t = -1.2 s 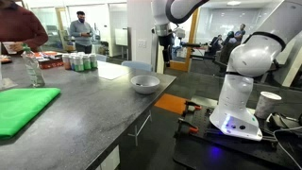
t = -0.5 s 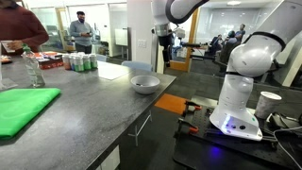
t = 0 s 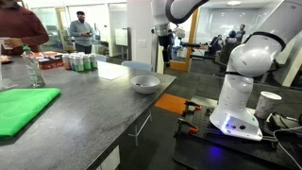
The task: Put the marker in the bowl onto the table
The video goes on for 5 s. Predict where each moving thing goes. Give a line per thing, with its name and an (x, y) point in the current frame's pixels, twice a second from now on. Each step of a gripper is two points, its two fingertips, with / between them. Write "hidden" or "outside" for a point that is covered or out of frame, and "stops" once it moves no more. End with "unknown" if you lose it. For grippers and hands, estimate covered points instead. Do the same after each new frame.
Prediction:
black and white marker: (144, 86) (144, 86) (144, 86) (144, 86) (144, 86) (144, 85) (138, 78) (131, 71) (119, 71) (106, 82) (105, 89)
gripper: (169, 60)/(168, 67) (157, 63)/(153, 68) (148, 75)/(142, 80) (145, 81)/(138, 86) (144, 85)/(139, 89) (142, 87)/(141, 88) (143, 83)/(142, 84) (134, 69)/(133, 70) (112, 71)/(112, 72) (99, 84)/(99, 86) (100, 91)/(101, 93)

